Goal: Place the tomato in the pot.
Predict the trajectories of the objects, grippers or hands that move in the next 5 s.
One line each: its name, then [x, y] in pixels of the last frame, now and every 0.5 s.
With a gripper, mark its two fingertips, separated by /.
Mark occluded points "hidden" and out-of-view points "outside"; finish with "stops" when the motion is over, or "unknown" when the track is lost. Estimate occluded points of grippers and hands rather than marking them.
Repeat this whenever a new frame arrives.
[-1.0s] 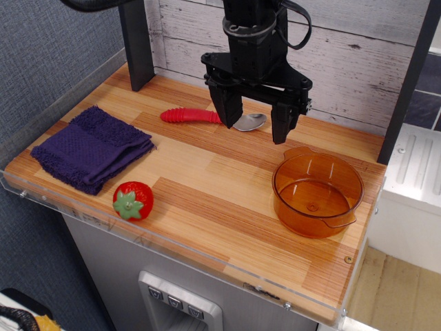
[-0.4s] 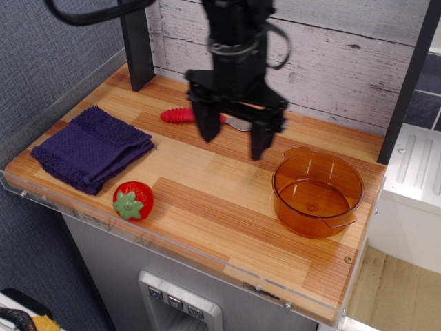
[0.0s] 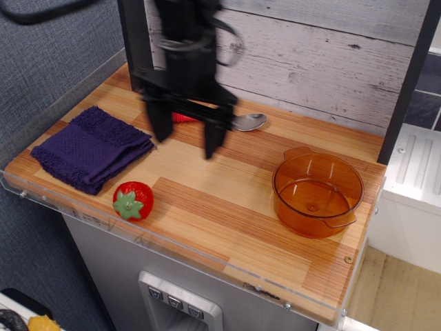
red toy tomato with green top: [133, 201] [133, 201] [133, 201] [139, 197] [172, 179] [206, 161] [249, 156] [297, 168] [305, 177] [324, 195] [333, 199]
black robot gripper: [161, 141]/[209, 159] [115, 170]/[162, 184] [106, 196]/[152, 210] [112, 203]/[157, 218] [147, 186]/[193, 201] [182, 168]/[229, 185] [226, 162]/[272, 181] [274, 174]/[318, 195] [283, 181]/[325, 203] [283, 178]/[331, 204] [277, 169]/[327, 194]

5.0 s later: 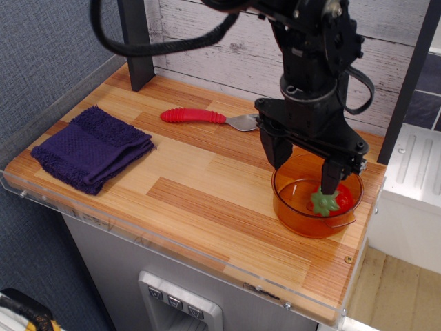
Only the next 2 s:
black robot gripper: [277, 169]/[327, 194] [235, 160]/[285, 184] [223, 161]/[276, 185] [211, 163]/[268, 186] [203, 163]/[263, 186]

